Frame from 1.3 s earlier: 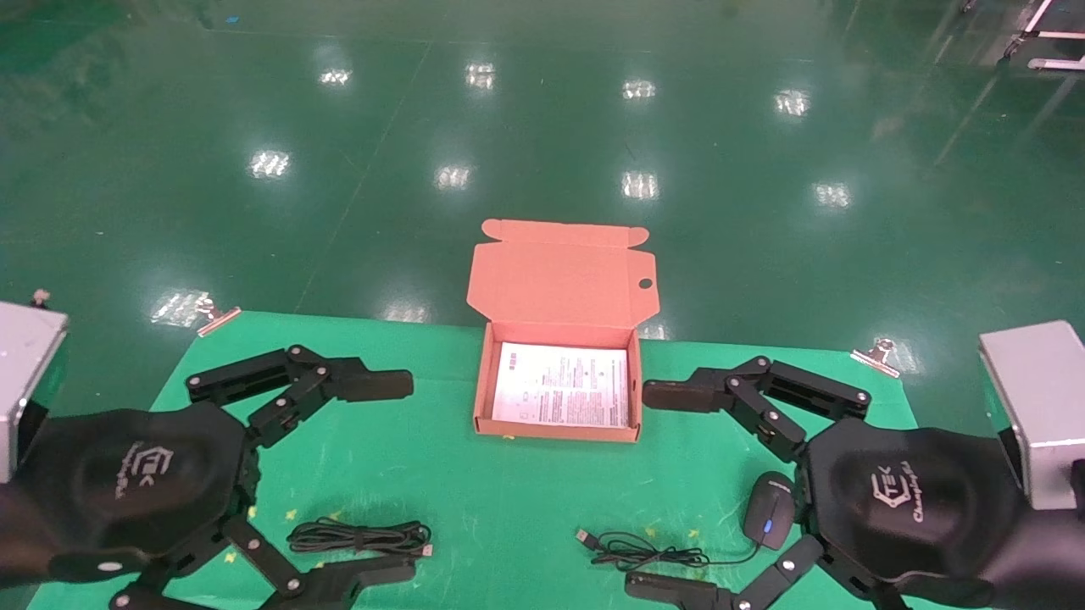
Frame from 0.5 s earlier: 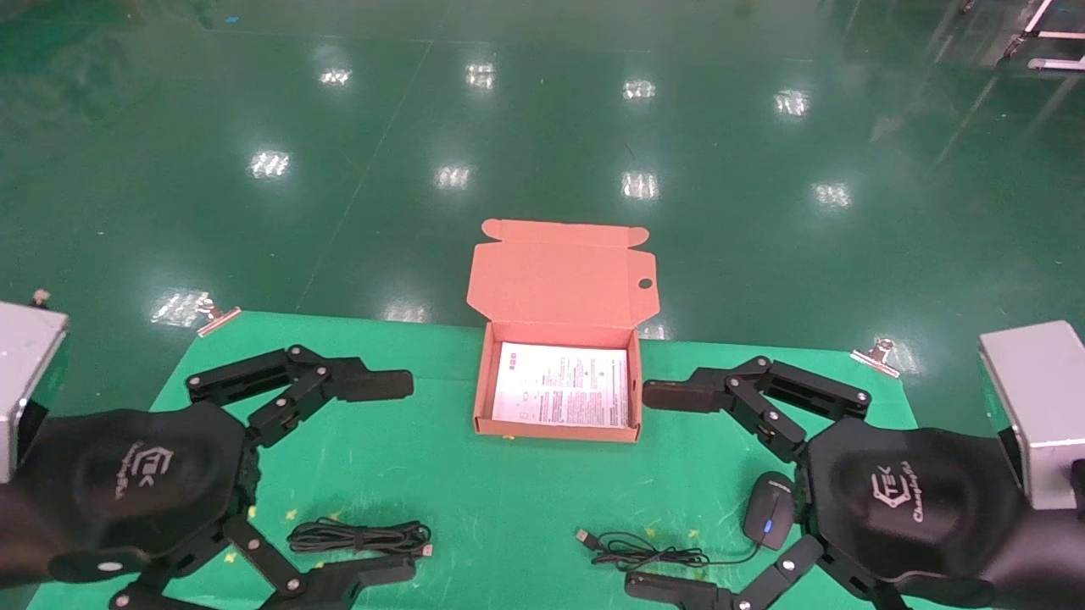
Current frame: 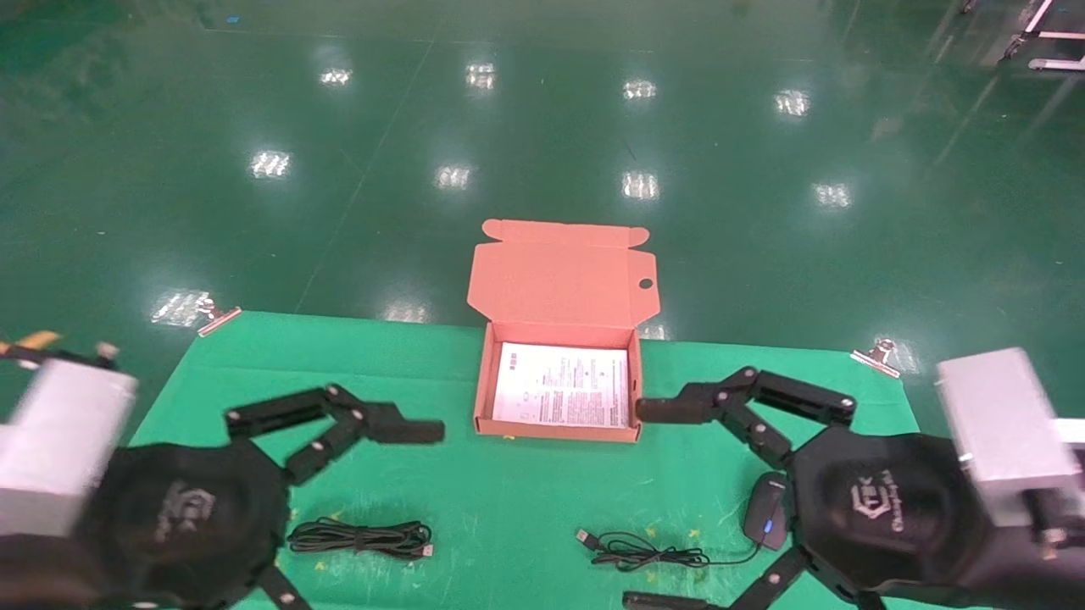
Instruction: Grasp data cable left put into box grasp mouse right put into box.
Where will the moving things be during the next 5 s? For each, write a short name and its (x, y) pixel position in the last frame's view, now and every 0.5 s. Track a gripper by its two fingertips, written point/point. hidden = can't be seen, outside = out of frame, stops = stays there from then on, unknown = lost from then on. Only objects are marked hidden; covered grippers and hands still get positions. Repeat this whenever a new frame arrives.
black coiled data cable: (359, 539) (359, 539) (359, 539) (359, 539) (359, 539) (359, 539) (359, 539) (359, 539) (359, 539) (361, 538) (344, 502)
black wired mouse: (770, 510) (770, 510) (770, 510) (770, 510) (770, 510) (770, 510) (770, 510) (770, 510) (770, 510) (770, 510) (778, 488)
robot's left gripper: (420, 597)/(426, 444) outside/(452, 530) outside/(398, 534) (330, 596)/(361, 519) (332, 595)/(353, 522) (349, 583)/(354, 515) (350, 584)/(352, 518) (352, 583)/(354, 519) (354, 577)/(356, 526) (357, 565)/(358, 540) (353, 552)/(353, 543)
robot's right gripper: (651, 584)/(654, 445) outside/(665, 519) outside/(717, 541) (768, 589)/(724, 515) (750, 583)/(716, 512) (708, 585)/(686, 515) (695, 591)/(674, 522) (694, 589)/(674, 524) (690, 581)/(674, 531) (683, 568)/(676, 544) (686, 546)/(684, 539)

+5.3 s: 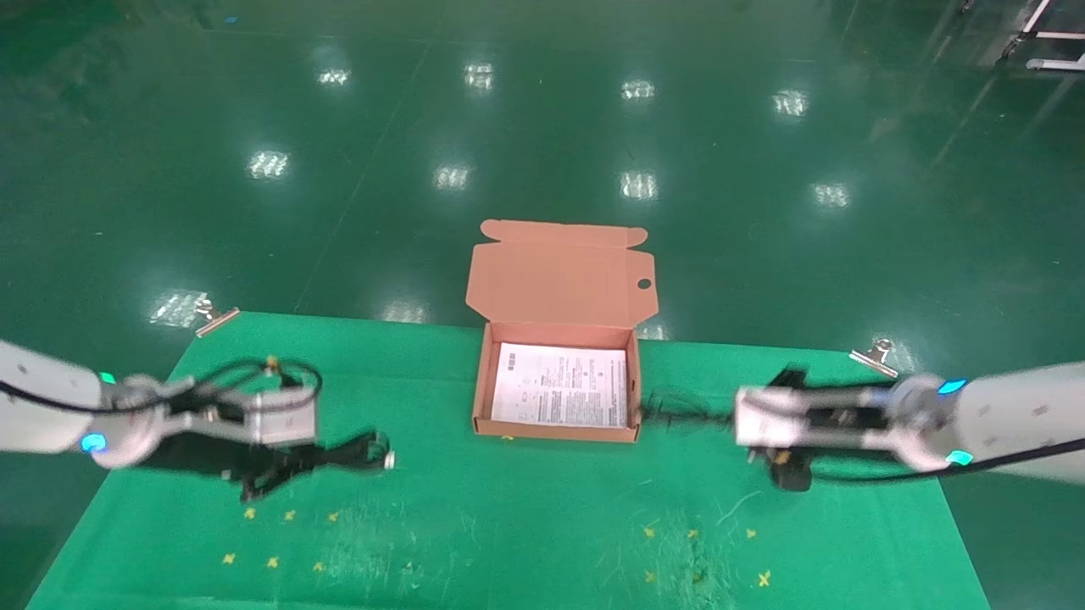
black coiled data cable: (319, 457) (364, 340) (410, 222) (413, 213) (393, 253) (367, 301) (348, 337) (348, 337) (362, 339) (437, 346) (512, 352)
black wired mouse: (788, 459) (694, 346) (600, 233) (586, 237) (577, 287) (560, 335) (542, 372) (521, 397) (532, 405) (537, 406) (542, 407)
robot's left gripper: (331, 504)/(332, 495) (343, 334)/(342, 326) (401, 236)/(401, 227) (411, 218)/(410, 208) (390, 260)/(390, 252) (355, 327)/(355, 319) (337, 353)/(336, 345) (336, 353)/(336, 345) (337, 354)/(336, 346) (381, 361)/(381, 353) (483, 359)/(483, 352)
robot's right gripper: (712, 473)/(711, 468) (693, 246)/(694, 241) (602, 131)/(603, 126) (576, 114)/(577, 108) (558, 184)/(559, 179) (538, 264)/(539, 259) (510, 304)/(511, 300) (535, 331)/(537, 327) (562, 355)/(563, 351) (584, 347)/(588, 336) (669, 310)/(685, 276)

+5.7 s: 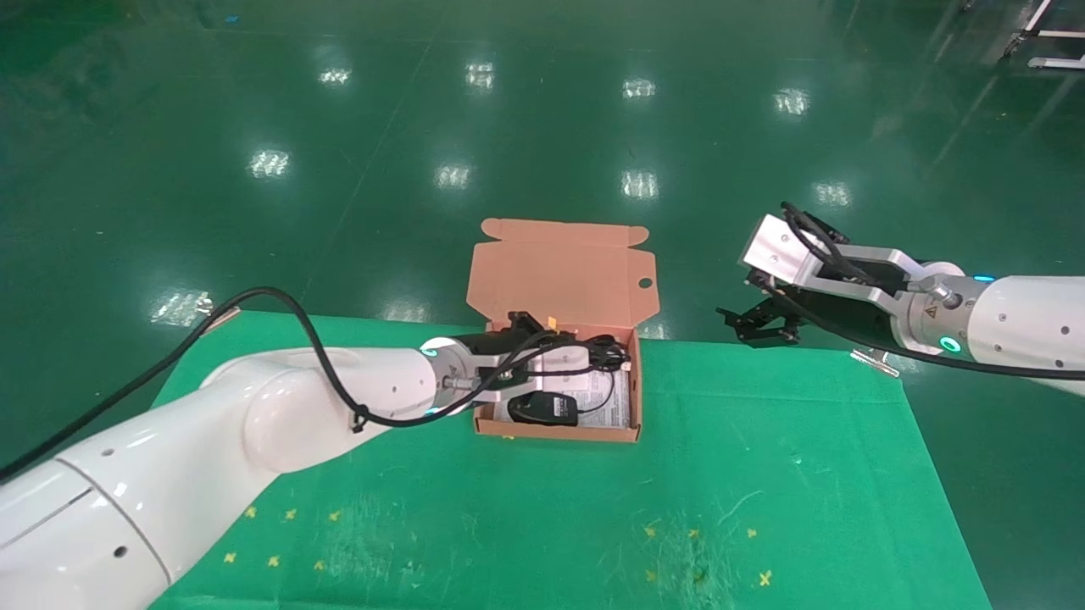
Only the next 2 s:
black coiled data cable: (566, 358) (561, 364) (556, 371) stops
robot's left gripper: (549, 361)/(549, 353) (546, 361)/(546, 351) (523, 315)/(520, 292) (497, 256)/(485, 209) (495, 341)/(468, 282)
robot's right gripper: (719, 311)/(750, 249) (722, 310)/(752, 246) (724, 264)/(757, 197) (720, 250)/(751, 179) (678, 346)/(710, 280)

